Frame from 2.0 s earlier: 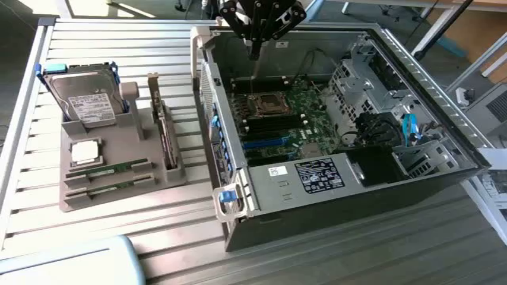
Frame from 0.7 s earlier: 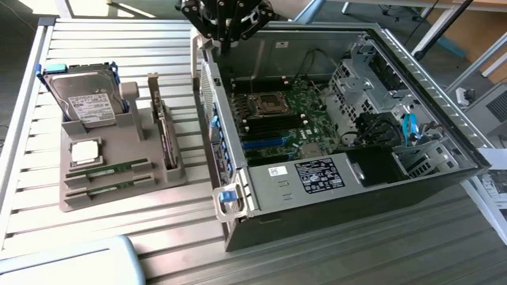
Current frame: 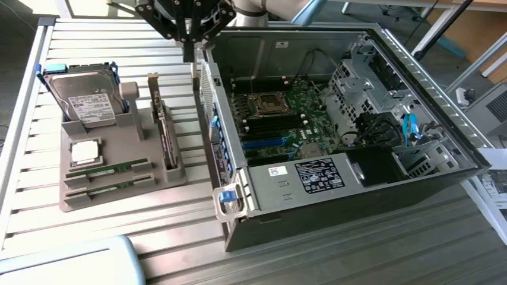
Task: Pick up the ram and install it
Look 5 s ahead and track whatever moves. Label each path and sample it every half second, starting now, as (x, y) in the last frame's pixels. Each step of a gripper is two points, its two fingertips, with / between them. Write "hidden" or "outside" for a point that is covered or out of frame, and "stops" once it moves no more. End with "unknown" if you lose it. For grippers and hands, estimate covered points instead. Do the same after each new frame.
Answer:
black two-finger gripper: (186, 62)/(192, 62) (170, 63)/(176, 63) (150, 64)/(156, 64) (132, 65)/(138, 65) (120, 65)/(127, 65) (116, 66)/(122, 66) (115, 72)/(121, 72) (114, 80)/(121, 80) (114, 87)/(121, 87) (114, 96)/(120, 96) (113, 107)/(120, 107)

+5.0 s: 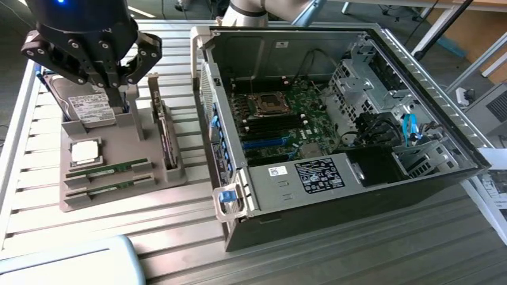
black two-finger gripper: (113, 107)/(120, 107) (113, 114)/(120, 113) (113, 118)/(120, 117) stops

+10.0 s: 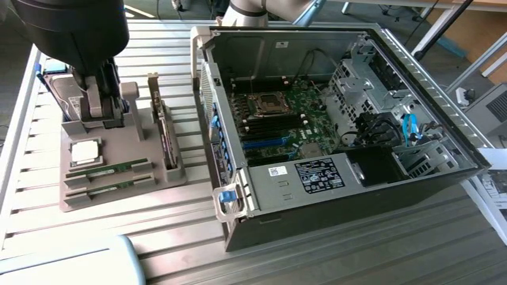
black two-finger gripper: (114, 127)/(115, 121) (114, 132)/(115, 126) (112, 135)/(113, 130) (109, 138)/(109, 132) (108, 142)/(109, 136) (107, 146)/(108, 141) (107, 150)/(108, 145) (106, 154)/(107, 149) (108, 158)/(108, 152) (109, 162)/(110, 156) (111, 165)/(111, 159)

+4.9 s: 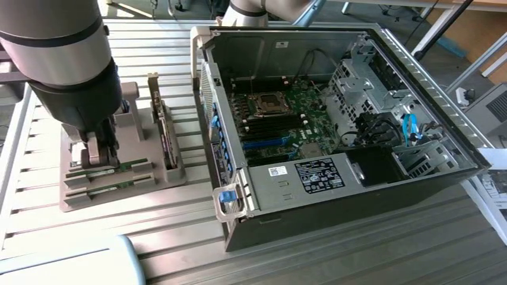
black two-finger gripper: (111, 165)/(111, 158) (112, 168)/(112, 162) (114, 172)/(114, 165) (115, 175)/(114, 168) (115, 178)/(115, 171) (116, 182)/(115, 174) (116, 184)/(116, 176) (116, 186)/(116, 178) (116, 188)/(116, 180) stops

